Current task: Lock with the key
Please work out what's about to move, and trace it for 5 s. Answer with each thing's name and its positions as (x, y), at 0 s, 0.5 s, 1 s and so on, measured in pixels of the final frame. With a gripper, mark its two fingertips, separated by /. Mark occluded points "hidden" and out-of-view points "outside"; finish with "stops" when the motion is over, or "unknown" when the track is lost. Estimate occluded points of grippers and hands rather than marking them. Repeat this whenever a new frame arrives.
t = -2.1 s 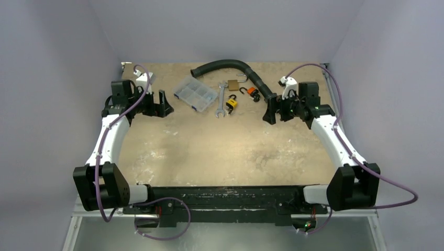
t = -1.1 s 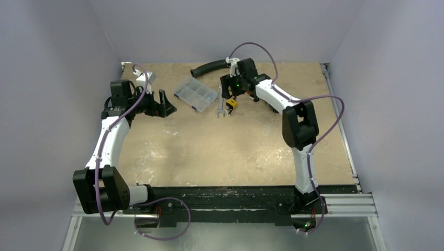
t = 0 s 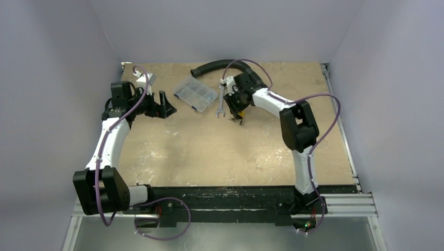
yellow padlock: (240, 113) (246, 123) (244, 123) (244, 124) hidden (241, 125) hidden hidden (225, 132) (216, 148) (215, 152)
small metal keys on a ring: (234, 120) (241, 131) (241, 131) (241, 132) (239, 134) (238, 135) (238, 136) (237, 140) (231, 148) (226, 160) (225, 162)
robot's left gripper: (160, 106)/(176, 109) (161, 106)/(176, 110) (160, 105)/(176, 109) (160, 106)/(176, 109) (160, 105)/(176, 109) (161, 105)/(176, 109) (164, 106)/(178, 112) (169, 106)/(181, 115) (186, 112)/(191, 120) (205, 136)/(202, 143) (206, 143)/(203, 148)
robot's right gripper: (232, 112)/(238, 108) (238, 119)/(255, 110) (236, 123)/(253, 119) (235, 125)/(249, 122) (238, 129)/(245, 122) (235, 130)/(246, 120) (236, 130)/(240, 126) (234, 130)/(237, 123) (225, 141)/(224, 132) (220, 155)/(217, 144) (220, 160)/(216, 149)

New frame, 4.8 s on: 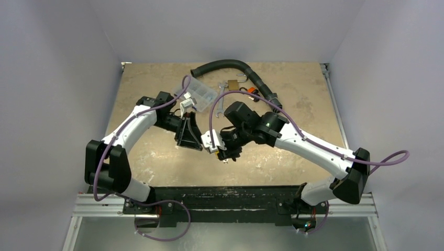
yellow padlock: (216, 150) (213, 153) (210, 153) (210, 155) (207, 144) (201, 121) (209, 101) (216, 102) (217, 103) (217, 103) (216, 108)
small metal keys on a ring: (225, 161) (224, 165) (222, 164) (217, 168) (213, 158) (209, 131) (219, 110) (228, 112) (230, 114) (232, 116) (233, 119)
robot's left gripper: (206, 142)/(203, 148) (206, 144)/(204, 148) (209, 147)/(208, 149) (207, 149)/(206, 150) (200, 135)/(200, 136) (195, 117)/(196, 117) (200, 96)/(201, 96) (207, 97)/(208, 98) stops
robot's right gripper: (220, 158)/(216, 147) (219, 162)/(214, 152) (217, 162)/(213, 151) (217, 159)/(212, 136) (228, 117)/(236, 92) (232, 110)/(244, 90) (228, 116)/(236, 96) (228, 120)/(232, 97) (222, 113)/(226, 94) (218, 112)/(220, 101) (218, 112)/(219, 103)

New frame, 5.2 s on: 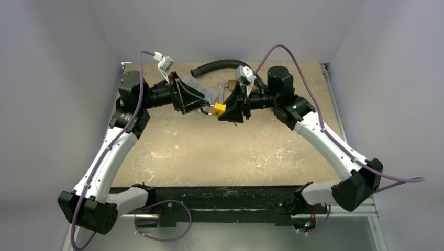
yellow padlock: (216, 110) (221, 119) (224, 125) (223, 124) (223, 124) (223, 124) (225, 126) (227, 129) (230, 132) stops
small metal keys on a ring: (234, 121) hidden hidden hidden hidden hidden hidden hidden hidden hidden (244, 141)
robot's left gripper: (204, 94)/(208, 101) (199, 110)/(201, 126) (203, 118)/(203, 132) (210, 119)/(210, 129) (213, 123)/(213, 124) (213, 123)/(213, 124) (215, 124)/(216, 125) (219, 128)/(219, 130) (222, 131)/(222, 132) (224, 132)/(225, 134) (229, 133)/(229, 134)
robot's right gripper: (218, 117)/(218, 109) (228, 129)/(226, 120) (229, 131)/(228, 122) (227, 130)/(226, 122) (226, 132)/(225, 124) (225, 132)/(223, 125) (227, 133)/(224, 128) (230, 137)/(226, 132) (232, 139)/(227, 135) stops

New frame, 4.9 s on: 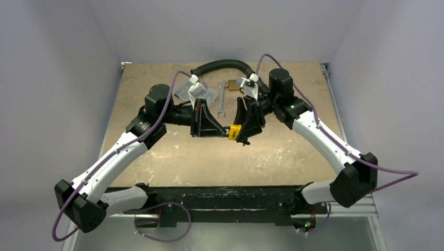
yellow padlock: (232, 132) (230, 131) (228, 130) (226, 130) (225, 134) (223, 132) (221, 121) (220, 114) (219, 114) (217, 116) (216, 117)
small metal keys on a ring: (244, 141) (241, 139) (237, 137) (235, 136) hidden hidden hidden (229, 129) (228, 128) (223, 126) (223, 131)
robot's left gripper: (229, 134)/(229, 135) (227, 134)/(227, 135) (219, 124)/(219, 125) (219, 128)/(219, 130) (218, 132)/(218, 133) (217, 132)/(217, 134) (212, 101)/(216, 110) (217, 107)/(217, 110) (216, 107)/(216, 109) (213, 109)/(213, 110) (212, 111)/(213, 112)
robot's right gripper: (233, 138)/(227, 134) (231, 140)/(227, 134) (223, 133)/(222, 123) (229, 129)/(229, 113) (232, 134)/(231, 120) (223, 137)/(223, 134) (223, 126)/(224, 121) (219, 114)/(220, 110) (220, 116)/(219, 112) (221, 120)/(221, 110) (222, 125)/(222, 118)

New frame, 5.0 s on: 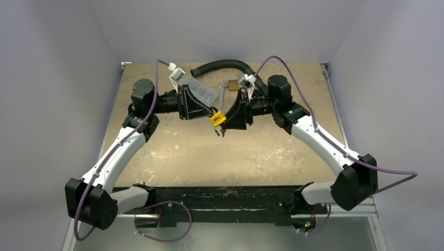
yellow padlock: (216, 117) (216, 116) (214, 114) (213, 110) (204, 94) (201, 92) (202, 104) (202, 111) stops
small metal keys on a ring: (223, 131) (221, 128) (219, 125) (218, 122) (220, 131) (222, 132) (226, 123) (227, 134) (222, 161) (230, 170) (234, 174)
robot's left gripper: (212, 111)/(213, 112) (212, 109)/(212, 110) (211, 107)/(211, 108) (208, 103)/(209, 103) (196, 85)/(196, 85) (195, 86)/(195, 86) (198, 99)/(197, 98) (198, 105)/(197, 104) stops
robot's right gripper: (222, 126)/(222, 119) (221, 124)/(221, 123) (221, 124)/(221, 123) (221, 121)/(221, 120) (224, 133)/(224, 133) (225, 130)/(224, 130) (228, 124)/(228, 123) (232, 124)/(231, 123) (221, 146)/(221, 145) (218, 144)/(218, 142) (219, 138)/(225, 116)

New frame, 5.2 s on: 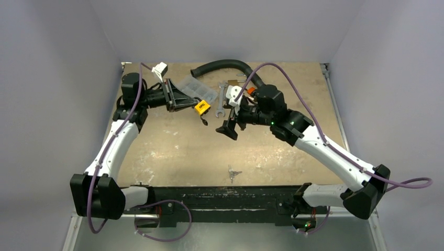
yellow padlock: (201, 106) (204, 108) (207, 111) (209, 113) (210, 116) (211, 116) (211, 117) (212, 119) stops
robot's left gripper: (197, 102)/(197, 101) (197, 101)/(197, 100) (200, 104)/(201, 103) (203, 108)/(204, 107) (206, 111)/(206, 110) (207, 111)/(207, 111) (207, 111)/(207, 111) (207, 114)/(208, 113) (209, 115)/(209, 115) stops
robot's right gripper: (216, 129)/(224, 106) (207, 132)/(213, 109) (209, 129)/(213, 111) (214, 121)/(219, 105) (215, 125)/(217, 110) (215, 128)/(218, 110) (215, 130)/(218, 110) (216, 128)/(218, 116) (215, 131)/(217, 120) stops

